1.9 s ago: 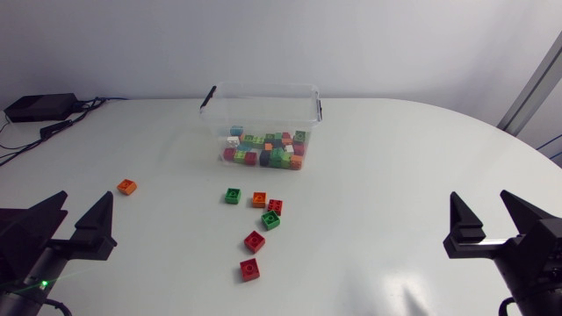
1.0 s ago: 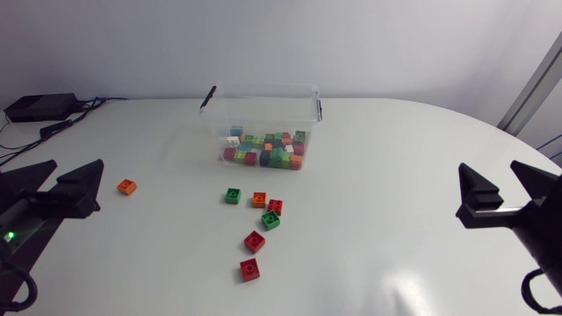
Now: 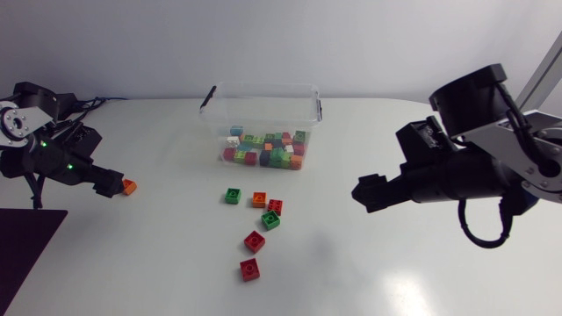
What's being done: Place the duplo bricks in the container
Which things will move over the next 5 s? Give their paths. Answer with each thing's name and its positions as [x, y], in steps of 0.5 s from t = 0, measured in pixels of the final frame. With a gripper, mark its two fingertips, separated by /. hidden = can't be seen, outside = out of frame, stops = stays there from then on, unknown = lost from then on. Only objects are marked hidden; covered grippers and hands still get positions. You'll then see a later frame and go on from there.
orange duplo brick: [127, 187] [127, 187] [127, 187] [132, 188] [142, 170] [157, 155] [165, 146] [194, 143] [223, 141] [247, 139] [247, 139]
red duplo brick: [249, 269] [249, 269] [249, 269] [249, 269] [249, 269] [249, 269] hidden hidden hidden [277, 158] hidden
robot's left gripper: [97, 183]/[127, 194] [114, 179]/[137, 190] [123, 186]/[137, 194] [130, 187]/[139, 192] [137, 168]/[146, 174] [154, 155]/[163, 161] [156, 142]/[165, 148] [192, 96]/[202, 101] [228, 78]/[239, 81] [205, 99]/[230, 109] [200, 139]/[213, 166]
robot's right gripper: [350, 200]/[387, 191] [313, 233]/[348, 216] [296, 251]/[329, 227] [276, 274]/[290, 232] [256, 285]/[258, 239] [254, 295]/[252, 253] [253, 289]/[251, 267] [255, 267]/[254, 252] [266, 233]/[268, 217] [274, 152]/[281, 141] [276, 89]/[286, 83]

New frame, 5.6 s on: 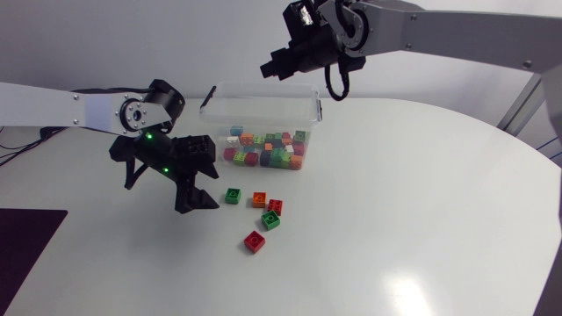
orange duplo brick: [247, 139] [247, 139] [247, 139] [247, 139] [247, 139] [247, 139] [247, 139] [248, 141] [250, 149] [251, 153] hidden
green duplo brick: [233, 196] [233, 196] [233, 196] [228, 179] [221, 152] [214, 125] [225, 98] [235, 93] [244, 122] [249, 140] [249, 140]
orange duplo brick: [259, 200] [259, 200] [259, 200] [259, 200] [259, 200] [259, 200] [261, 201] [266, 180] [278, 125] [282, 98] [276, 112]
robot's left gripper: [218, 181]/[217, 213] [229, 188]/[225, 218] [235, 186]/[231, 212] [234, 198]/[232, 209] [223, 169]/[221, 180] [215, 126]/[216, 137] [225, 91]/[230, 100] [236, 81]/[243, 87] [231, 89]/[254, 102] [202, 132]/[230, 148] [223, 194]/[250, 215]
robot's right gripper: [272, 73]/[283, 69] [264, 88]/[291, 77] [257, 145]/[283, 120] [251, 210]/[264, 177] [250, 220]/[258, 190] [259, 215]/[266, 189] [259, 209]/[262, 196] [268, 194]/[271, 185] [272, 139]/[278, 130] [278, 84]/[287, 78] [273, 87]/[282, 82]

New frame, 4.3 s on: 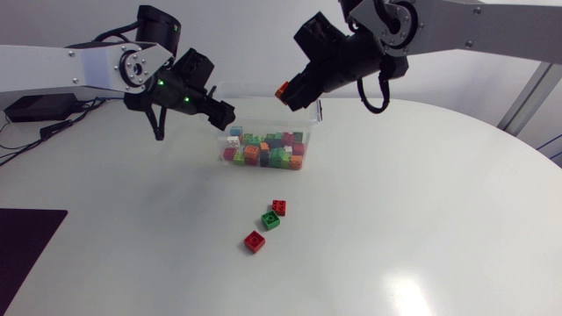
orange duplo brick: [284, 92] [278, 107] [272, 121] [266, 135] stops
red duplo brick: [255, 241] [255, 241] [255, 241] [255, 241] hidden [244, 208] [233, 185] [225, 153] [229, 125] [236, 99] [250, 133]
red duplo brick: [279, 207] [279, 207] [279, 207] [279, 207] [279, 207] [279, 207] [279, 207] [279, 207] [281, 201] [284, 191] [289, 176]
robot's left gripper: [209, 107]/[236, 123] [213, 177]/[240, 196] [229, 214]/[257, 237] [233, 240]/[259, 261] [244, 242]/[258, 252] [241, 228]/[251, 236] [220, 187]/[231, 194] [218, 161]/[228, 169] [215, 120]/[226, 126] [224, 93]/[234, 98] [232, 87]/[254, 95]
robot's right gripper: [281, 102]/[289, 95] [273, 87]/[282, 82] [269, 84]/[293, 72] [291, 90]/[324, 76] [301, 140]/[333, 121] [295, 221]/[310, 193] [282, 224]/[290, 196] [287, 222]/[291, 195] [279, 220]/[281, 198] [284, 216]/[285, 206] [291, 188]/[293, 176]

